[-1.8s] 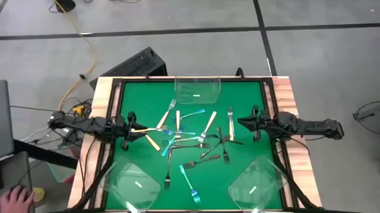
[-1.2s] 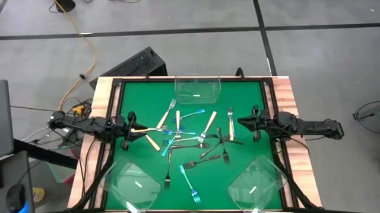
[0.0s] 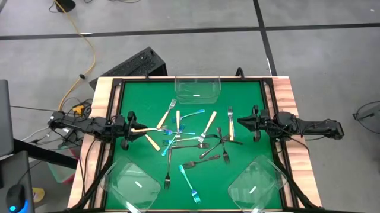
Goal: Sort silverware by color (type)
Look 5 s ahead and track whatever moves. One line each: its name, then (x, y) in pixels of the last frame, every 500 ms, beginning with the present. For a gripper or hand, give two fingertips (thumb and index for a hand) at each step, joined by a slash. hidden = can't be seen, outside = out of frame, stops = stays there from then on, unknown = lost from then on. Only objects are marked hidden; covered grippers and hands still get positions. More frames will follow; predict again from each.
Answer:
fork with wooden handle: (231, 124) (231, 124) (231, 124) (231, 124) (231, 124) (231, 124) (231, 124) (231, 124) (231, 124) (230, 120) (221, 99)
robot's left gripper: (148, 128)/(147, 133) (143, 114)/(143, 116) (137, 102)/(136, 103) (132, 94)/(132, 95) (133, 89)/(135, 90) (137, 92)/(140, 92) (132, 91)/(134, 92) stops
robot's right gripper: (237, 122)/(237, 119) (240, 117)/(240, 115) (245, 109)/(244, 108) (247, 99)/(247, 97) (244, 113)/(246, 112) (236, 123)/(240, 122) (226, 130)/(234, 127) (227, 131)/(234, 128) (230, 128)/(232, 128) (230, 125)/(232, 125) (219, 104)/(220, 103)

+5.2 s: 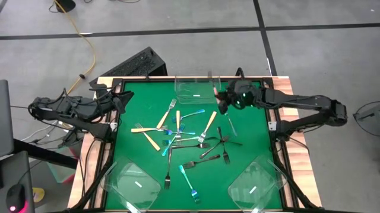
fork with wooden handle: (214, 88) (189, 98) (164, 109) (145, 154) (131, 176) (134, 173) (137, 176) (139, 175) (140, 176) (142, 178) (143, 180)
robot's left gripper: (131, 92)/(133, 93) (134, 91)/(136, 92) (140, 89)/(141, 91) (117, 75)/(119, 76) (117, 77)/(118, 78) stops
robot's right gripper: (214, 93)/(215, 92) (193, 95)/(194, 92) (165, 115)/(165, 112) (146, 160)/(145, 158) (130, 183)/(130, 180) (136, 178)/(136, 176) (141, 180)/(141, 177) (144, 180)/(144, 177) (143, 180)/(144, 175) (143, 180)/(144, 175) (151, 149)/(152, 144)

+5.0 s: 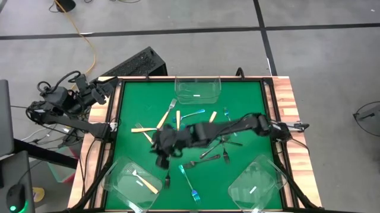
black fork: (224, 141) (224, 141) (224, 141) (224, 141) (224, 141) (224, 141) (224, 140) (223, 138) (224, 136) (241, 161) (251, 179)
robot's left gripper: (119, 78)/(119, 79) (119, 78)/(119, 79) (121, 82)/(122, 83) (123, 86)/(124, 87) (123, 87)/(124, 88) (123, 87)/(124, 87) (123, 87)/(124, 88) (123, 87)/(124, 88) (123, 87)/(124, 88) (123, 88)/(125, 89) (123, 90)/(125, 91)
robot's right gripper: (151, 149)/(152, 144) (193, 108)/(196, 104) (218, 119)/(221, 114) (222, 136)/(225, 130) (218, 143)/(220, 134) (215, 143)/(216, 136) (215, 138)/(216, 137) (215, 134)/(215, 134) (219, 135)/(219, 135) (240, 164)/(240, 164) (251, 182)/(251, 181)

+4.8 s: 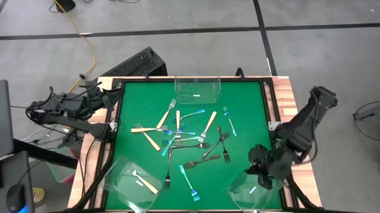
black fork: (250, 174) (252, 186) stops
robot's right gripper: (248, 175)/(248, 175) (252, 186)/(252, 186) (247, 192)/(247, 192) (244, 195)/(244, 194) (243, 191)/(243, 191) (243, 188)/(243, 188) (243, 189)/(243, 187) (244, 190)/(243, 188) (245, 185)/(245, 183) (229, 148)/(230, 147) (228, 125)/(234, 121)

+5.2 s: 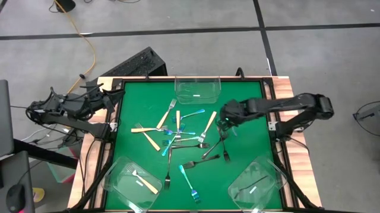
iridescent blue fork: (230, 121) (230, 121) (230, 121) (230, 121) (230, 121) (229, 120) (223, 117) (211, 105) (201, 94) (194, 86) (192, 83)
robot's left gripper: (123, 90)/(125, 92) (123, 91)/(126, 93) (123, 91)/(125, 92) (123, 91)/(125, 92) (123, 91)/(125, 93) (123, 91)/(125, 93) (123, 92)/(125, 93) (121, 89)/(124, 90) (117, 85)/(120, 85) (117, 86)/(121, 87) (117, 88)/(121, 89)
robot's right gripper: (227, 121)/(234, 117) (228, 122)/(235, 118) (227, 124)/(233, 120) (229, 124)/(232, 123) (230, 123)/(230, 123) (230, 122)/(230, 122) (228, 122)/(228, 122) (207, 105)/(207, 105) (194, 85)/(194, 85) (185, 79)/(185, 79) (195, 86)/(195, 86)

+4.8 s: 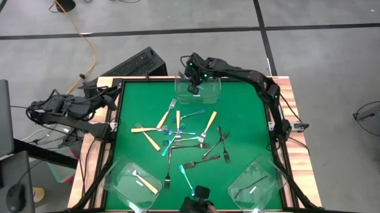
iridescent blue fork: (190, 81) (194, 86) (199, 91) (203, 95) stops
hand on the right: (209, 212)/(210, 205) (214, 212)/(214, 205) (218, 211)/(219, 204) (222, 211)/(222, 203) (223, 211)/(223, 202) outside outside outside outside outside outside
robot's left gripper: (118, 87)/(121, 89) (117, 87)/(121, 89) (117, 88)/(121, 89) (117, 88)/(121, 89) (117, 88)/(120, 90) (117, 88)/(121, 90) (127, 98)/(130, 101) (142, 113)/(144, 118) (146, 113)/(148, 117) (146, 117)/(148, 121) (152, 121)/(155, 128)
robot's right gripper: (190, 82)/(190, 82) (198, 91)/(198, 90) (202, 93)/(202, 93) (204, 95)/(204, 94) (204, 96)/(205, 94) (198, 83)/(199, 80) (204, 80)/(205, 76) (215, 89)/(215, 85) (215, 98)/(215, 94) (215, 100)/(215, 96) (215, 101)/(214, 97)

